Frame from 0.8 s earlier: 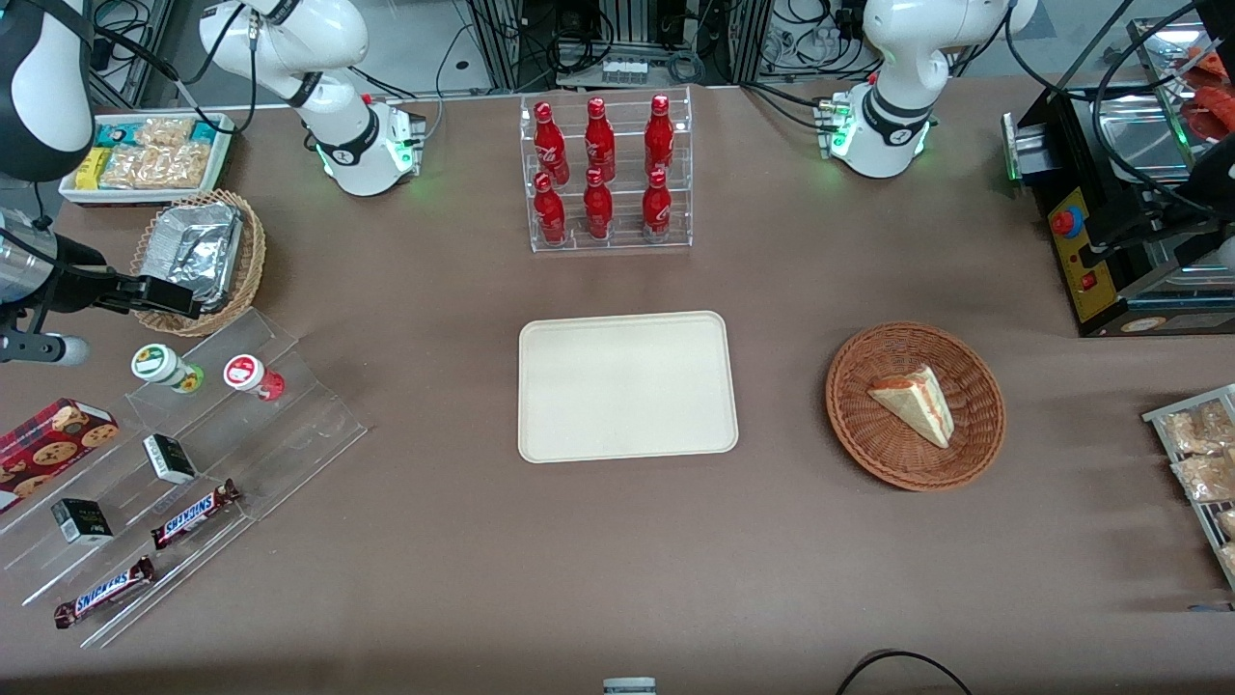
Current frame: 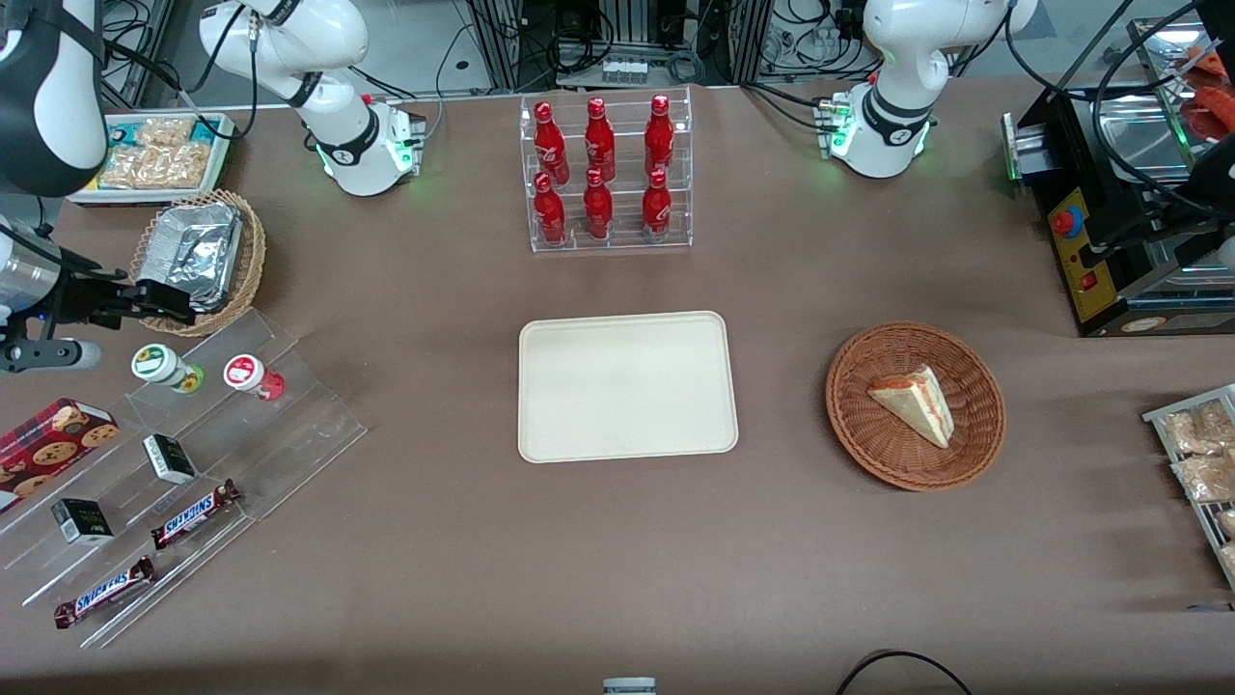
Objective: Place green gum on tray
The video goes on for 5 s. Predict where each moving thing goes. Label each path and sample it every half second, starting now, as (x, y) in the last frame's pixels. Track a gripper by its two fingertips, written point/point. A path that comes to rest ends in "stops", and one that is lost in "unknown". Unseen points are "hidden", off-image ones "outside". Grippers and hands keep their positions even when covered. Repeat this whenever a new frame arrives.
gripper: (122, 324)/(191, 320) (110, 360)/(172, 333) (111, 372)/(164, 335) (127, 377)/(179, 341) (145, 379)/(185, 348) (148, 379)/(179, 355) (171, 381)/(205, 356) (327, 373)/(361, 356) (486, 371)/(520, 362) (580, 370)/(613, 367) (599, 378)/(630, 377)

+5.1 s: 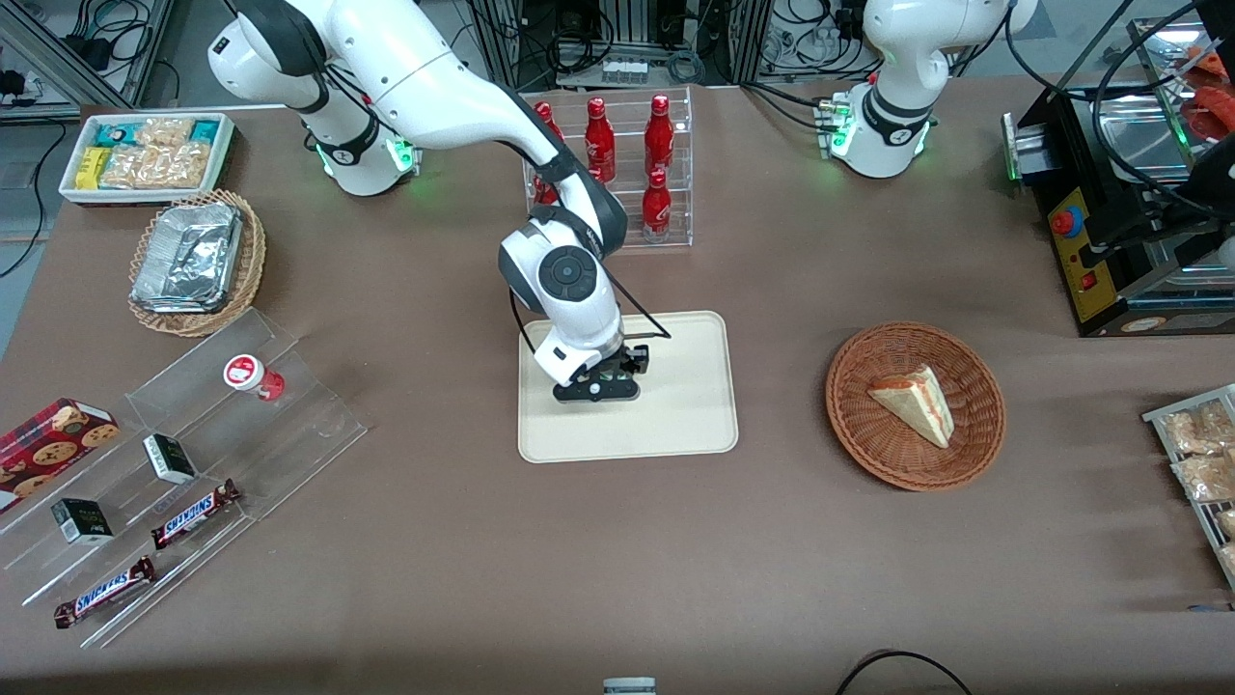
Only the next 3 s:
gripper: (598, 379)/(630, 377) (585, 382)/(635, 378) (585, 383)/(637, 375) (512, 397)/(567, 381) (395, 418)/(450, 394) (273, 403)/(333, 387) (182, 370)/(243, 360)

